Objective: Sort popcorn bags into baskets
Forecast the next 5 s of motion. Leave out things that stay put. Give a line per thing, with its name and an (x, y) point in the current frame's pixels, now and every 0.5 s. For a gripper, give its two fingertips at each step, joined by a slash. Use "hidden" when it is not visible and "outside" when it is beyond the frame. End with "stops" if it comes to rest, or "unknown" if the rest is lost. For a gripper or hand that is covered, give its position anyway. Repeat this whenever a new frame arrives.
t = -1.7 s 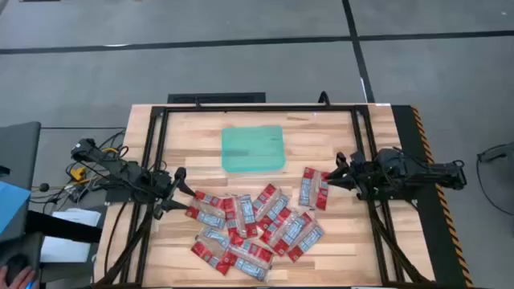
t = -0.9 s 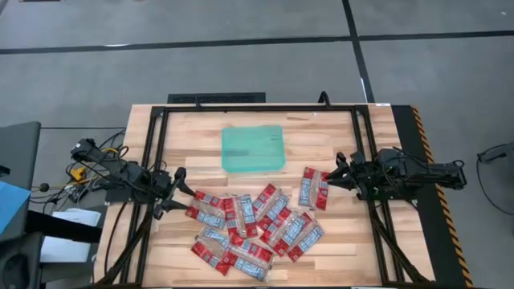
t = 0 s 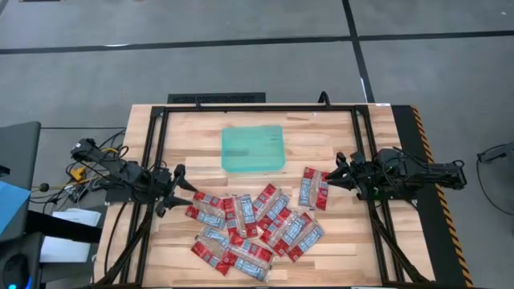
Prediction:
red and blue popcorn bag: (206, 210) (206, 210) (206, 210) (206, 210) (206, 210) (206, 210) (209, 211) (212, 211) (212, 208) (214, 201) (226, 172)
robot's left gripper: (198, 191)/(193, 203) (199, 177)/(197, 185) (199, 172)/(198, 178) (198, 182)/(202, 188) (189, 186)/(198, 194) (202, 184)/(202, 199) (208, 195)/(206, 210) (206, 200)/(205, 207) (206, 203)/(206, 203) (208, 198)/(208, 198) (217, 167)/(217, 167)
robot's right gripper: (328, 183)/(325, 178) (328, 183)/(325, 178) (328, 182)/(325, 177) (326, 175)/(324, 172) (324, 176)/(322, 173) (323, 174)/(322, 171) stops

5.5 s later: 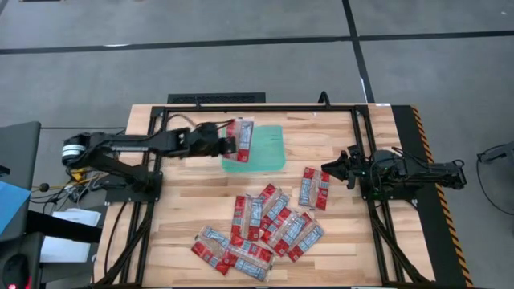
red and blue popcorn bag: (238, 140) (256, 142) (263, 144) (265, 150) stops
robot's left gripper: (233, 145)/(233, 145) (252, 146)/(252, 146) (259, 148)/(259, 148) (260, 150)/(263, 149) (269, 150)/(276, 150) (273, 146)/(277, 148) (212, 169)/(218, 175) (212, 189)/(225, 195) (227, 198)/(240, 203) (238, 204)/(249, 208) (242, 205)/(243, 205)
robot's right gripper: (322, 170)/(321, 167) (322, 168)/(322, 166) (322, 168)/(322, 165) (322, 166)/(322, 163) (322, 166)/(322, 163) (323, 165)/(323, 162) (318, 183)/(319, 180) (317, 187)/(317, 183) stops

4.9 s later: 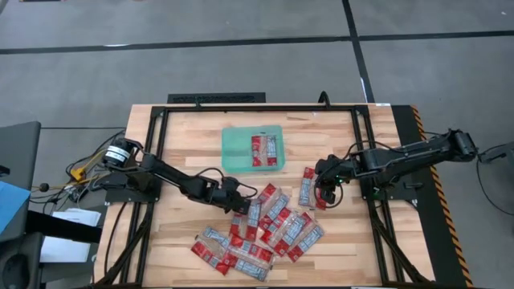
red and blue popcorn bag: (246, 218) (251, 217) (248, 188) (232, 147) (237, 147) (239, 149) stops
robot's left gripper: (239, 205)/(241, 205) (251, 201)/(251, 201) (246, 169)/(246, 169) (225, 131)/(225, 131) (235, 132)/(236, 132) (231, 135)/(236, 135) (235, 134)/(244, 137) (254, 165)/(262, 175) (258, 189)/(267, 198) (258, 192)/(267, 202) (257, 197)/(265, 204)

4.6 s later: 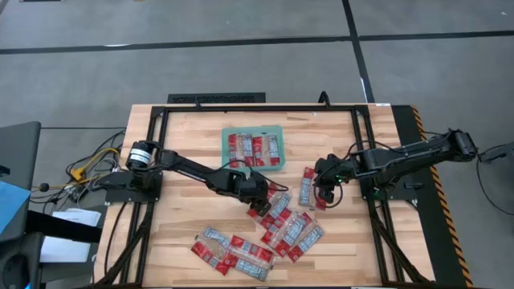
red and blue popcorn bag: (270, 206) (268, 206) (267, 206) (267, 195) (268, 162) (265, 144) (265, 146) (267, 147) stops
robot's left gripper: (259, 193)/(267, 203) (256, 198)/(263, 204) (259, 203)/(259, 203) (261, 194)/(261, 194) (259, 150)/(259, 150) (259, 147)/(259, 147) (261, 147)/(261, 147) (262, 145)/(264, 145) (261, 148)/(267, 151) (217, 199)/(218, 210) (214, 220)/(212, 239)

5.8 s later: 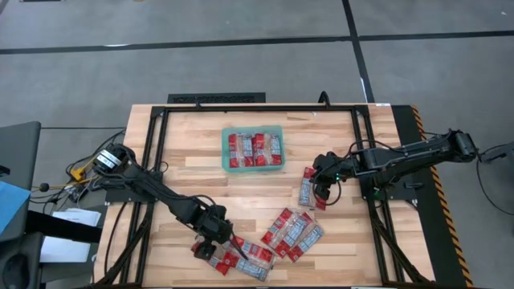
red and blue popcorn bag: (215, 250) (215, 252) (216, 253) (216, 245) (224, 219) (233, 153) (238, 142) (241, 145) (242, 149) stops
red and blue popcorn bag: (249, 258) (249, 258) (254, 255) (255, 250) (260, 239) (256, 243) stops
robot's left gripper: (222, 233)/(217, 250) (217, 235)/(211, 249) (215, 240)/(214, 242) (213, 235)/(213, 235) (214, 212)/(214, 212) (221, 160)/(221, 160) (230, 148)/(230, 148) (235, 151)/(235, 151) (232, 151)/(238, 149) (247, 160)/(255, 163) (260, 191)/(265, 199)

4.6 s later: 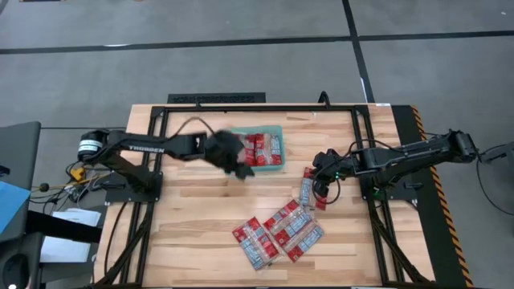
red and blue popcorn bag: (288, 222) (288, 222) (288, 222) (288, 222) (288, 223) (288, 218) (279, 191) (266, 159) (265, 156) stops
robot's left gripper: (248, 171)/(255, 175) (262, 197)/(266, 205) (274, 204)/(279, 213) (281, 208)/(287, 217) (280, 213)/(281, 215) (283, 209)/(283, 209) (273, 186)/(273, 186) (263, 143)/(263, 143) (262, 154)/(262, 154) (261, 187)/(261, 187) (272, 173)/(272, 173)

